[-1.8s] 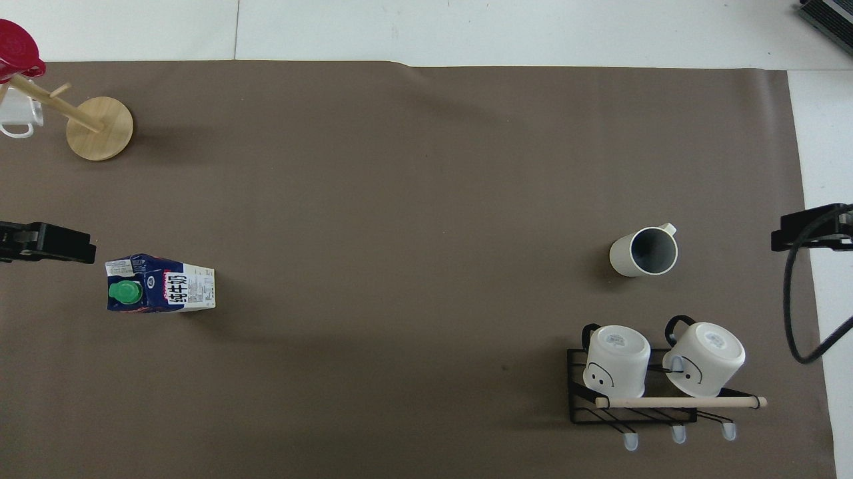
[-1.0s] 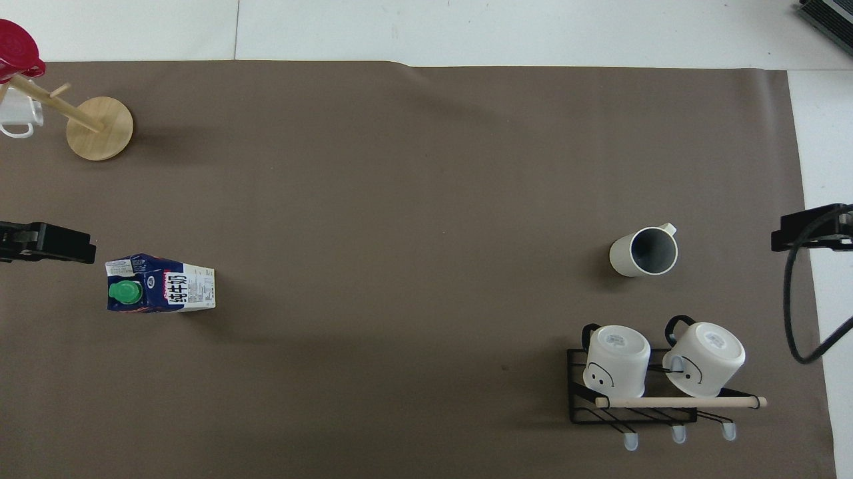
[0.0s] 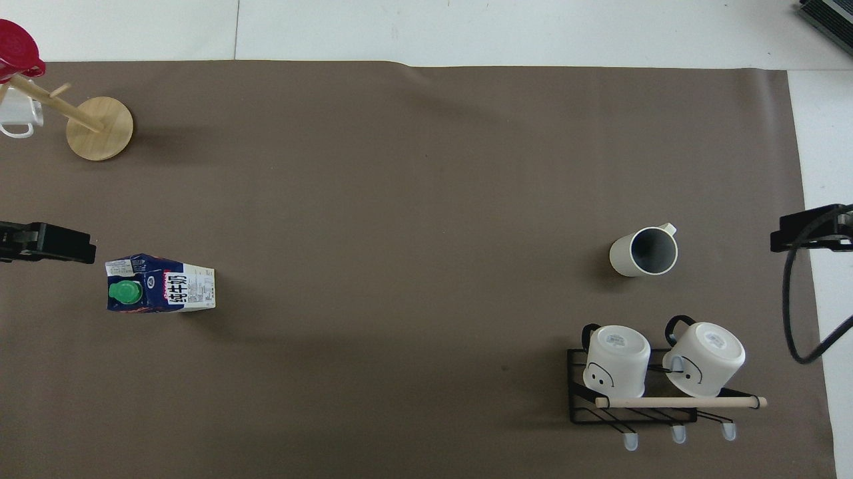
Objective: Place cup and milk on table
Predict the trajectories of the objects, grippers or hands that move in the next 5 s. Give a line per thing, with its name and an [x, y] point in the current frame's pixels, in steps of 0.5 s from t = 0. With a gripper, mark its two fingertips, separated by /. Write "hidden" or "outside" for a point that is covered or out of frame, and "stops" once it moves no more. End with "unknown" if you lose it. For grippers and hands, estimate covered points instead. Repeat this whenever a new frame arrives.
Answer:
white cup with dark interior: [644, 251] [644, 251] [644, 251] [644, 251] [644, 251] [644, 251] [644, 251] [647, 240] [631, 230] [573, 232] [493, 243]
robot's right gripper: outside/[779, 242] outside/[776, 244] [834, 246]/[756, 238] [733, 239]/[671, 231] [672, 244]/[619, 237] [658, 252]/[609, 245] [644, 251]/[613, 246] [629, 241]/[627, 241] [624, 221]/[622, 220] [557, 223]/[555, 222] [476, 237]/[475, 236]

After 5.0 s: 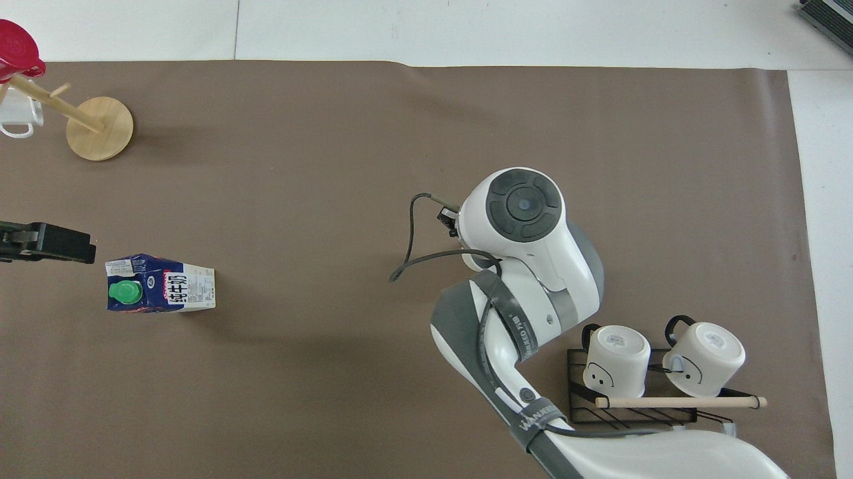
white cup with dark interior: [486, 243] hidden hidden hidden hidden hidden [445, 250] stops
blue milk carton with green cap: [160, 283] [160, 283] [160, 283] [160, 283] [160, 283] [160, 283] [160, 283] [167, 283] [197, 281] [240, 281] [317, 270]
robot's left gripper: [85, 253]/[6, 253] [85, 253]/[6, 253] [85, 253]/[6, 253] [87, 252]/[7, 252] [110, 252]/[38, 252] [143, 263]/[79, 263] [166, 281]/[108, 280] [158, 282]/[122, 282] [154, 278]/[128, 279] [237, 279]/[211, 281] [314, 264]/[289, 268]
robot's right gripper: [470, 237]/[468, 236] [441, 238]/[439, 237] [434, 244]/[432, 243] [432, 243]/[430, 242] [429, 243]/[427, 242] [440, 249]/[414, 235] [465, 234]/[416, 211] [546, 207]/[491, 188] [647, 198]/[584, 184] [754, 221]/[685, 209] [822, 227]/[748, 213]

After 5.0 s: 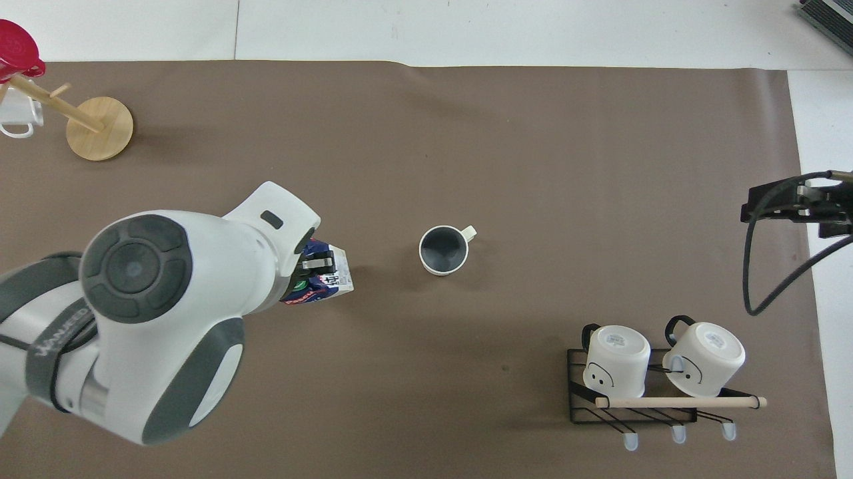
blue milk carton with green cap: [315, 271] [359, 252] stops
robot's left gripper: [308, 266]/[282, 270] [370, 243]/[346, 246] [372, 240]/[348, 243] [369, 244]/[345, 247] [380, 244]/[330, 250] [363, 226]/[303, 236] [269, 217]/[199, 224] [158, 216]/[82, 219] [112, 220]/[34, 221] [108, 224]/[30, 225] [102, 234]/[20, 235]
robot's right gripper: [819, 227]/[746, 214] outside/[784, 224] outside/[784, 240] outside/[789, 247] stops

